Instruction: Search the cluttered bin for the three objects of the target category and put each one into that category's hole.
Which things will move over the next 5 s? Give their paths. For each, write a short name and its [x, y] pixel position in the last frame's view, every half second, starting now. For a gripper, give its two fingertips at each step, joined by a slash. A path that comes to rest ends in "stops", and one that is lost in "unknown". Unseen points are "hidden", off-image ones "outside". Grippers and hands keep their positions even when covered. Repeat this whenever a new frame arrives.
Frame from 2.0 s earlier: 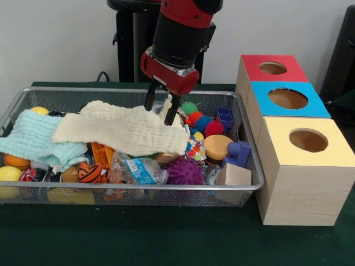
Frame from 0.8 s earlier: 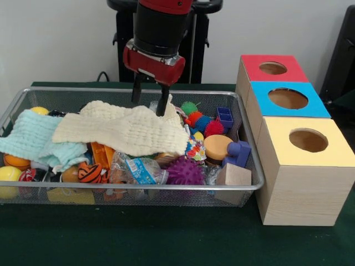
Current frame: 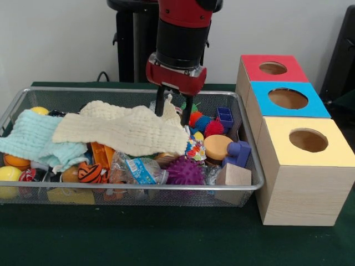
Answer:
cream cloth: [126, 127] [127, 128] [129, 129] [134, 129] [141, 130] [146, 131] [145, 131] [140, 130] stops
crumpled multicoloured paper: [193, 150] [194, 151] [196, 154] [200, 154] [199, 154] hidden hidden [197, 152] stops
gripper: [177, 122]/[158, 115] [184, 138]/[166, 133] [189, 152]/[171, 146] [200, 150]/[182, 145] [215, 149]/[196, 144] [216, 149]/[197, 145] [211, 148]/[192, 143] [185, 143]/[166, 137] [171, 142]/[152, 135] [170, 147]/[152, 140] [164, 152]/[145, 147]

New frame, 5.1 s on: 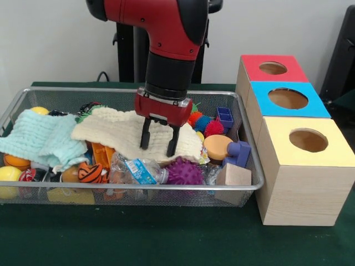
cream cloth: [140, 133] [140, 134] [140, 134] [140, 133] [139, 132] [140, 130] [140, 130] [140, 130] [140, 130] [139, 127] [132, 116]
green puffer ball with eyes: hidden hidden hidden hidden hidden [134, 145] [134, 145] [134, 145] [134, 145] [134, 144] [132, 138]
gripper: [163, 155]/[144, 149] [162, 158]/[142, 153] [159, 157]/[139, 152] [156, 157]/[136, 151] [150, 154]/[131, 149] [147, 149]/[129, 142] [149, 149]/[131, 143] [148, 149]/[131, 143] [140, 146]/[140, 146] [140, 143]/[140, 143] [130, 98]/[130, 98]

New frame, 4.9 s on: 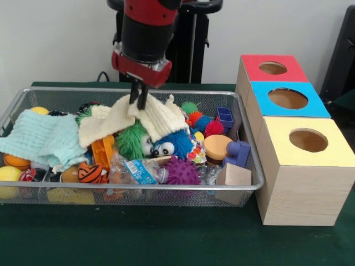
cream cloth: [133, 117] [118, 101] [107, 100] [109, 104] [105, 104] stops
green puffer ball with eyes: [134, 141] [117, 111] [93, 106] [91, 110] [100, 106] stops
gripper: [133, 108]/[133, 108] [105, 78]/[105, 78] [82, 77]/[82, 77] [81, 92]/[81, 92] [91, 108]/[73, 100] [99, 112]/[81, 104] [108, 110]/[89, 102] [132, 99]/[113, 93] [149, 103]/[129, 97] [158, 124]/[140, 119] [174, 133]/[156, 129]

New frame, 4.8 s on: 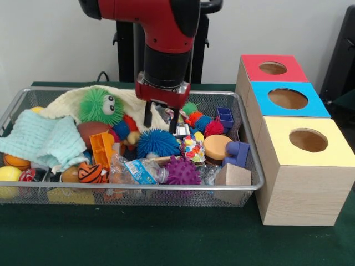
gripper: [165, 131]/[147, 127] [185, 127]/[166, 122] [205, 106]/[184, 101] [195, 127]/[174, 121] [176, 159]/[155, 154] [187, 167]/[166, 163] [207, 149]/[186, 145] [200, 142]/[180, 138] [187, 147]/[168, 143] [189, 155]/[170, 151] [190, 156]/[172, 152]

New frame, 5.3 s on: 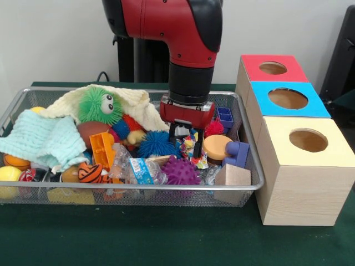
crumpled multicoloured paper: [194, 154] [197, 154] [201, 154] [202, 154] [200, 153] [196, 154] [194, 154] [197, 141] [205, 103] [204, 75] [201, 84]
gripper: [191, 156]/[172, 152] [194, 158]/[176, 153] [204, 154]/[187, 149] [205, 155]/[188, 149] [203, 155]/[186, 149] [196, 154]/[187, 151] [190, 152]/[190, 152] [194, 142]/[194, 142] [210, 86]/[210, 86] [205, 65]/[205, 65] [195, 75]/[195, 75]

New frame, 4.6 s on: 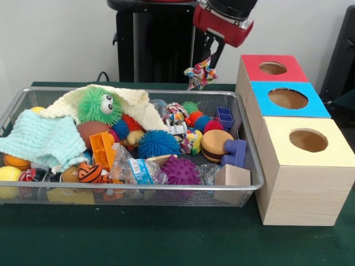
crumpled multicoloured paper: [200, 74] [202, 88] [222, 101] [252, 111] [271, 115] [282, 122] [298, 133] [311, 140] [312, 141] hidden hidden
gripper: [203, 65]/[203, 65] [196, 79]/[196, 79] [221, 95]/[221, 95] [253, 102]/[253, 102] [270, 105]/[270, 105] [280, 112]/[280, 112] [298, 129]/[298, 129] [310, 141]/[310, 141] [311, 152]/[311, 152] [293, 165]/[293, 165] [307, 169]/[290, 165]

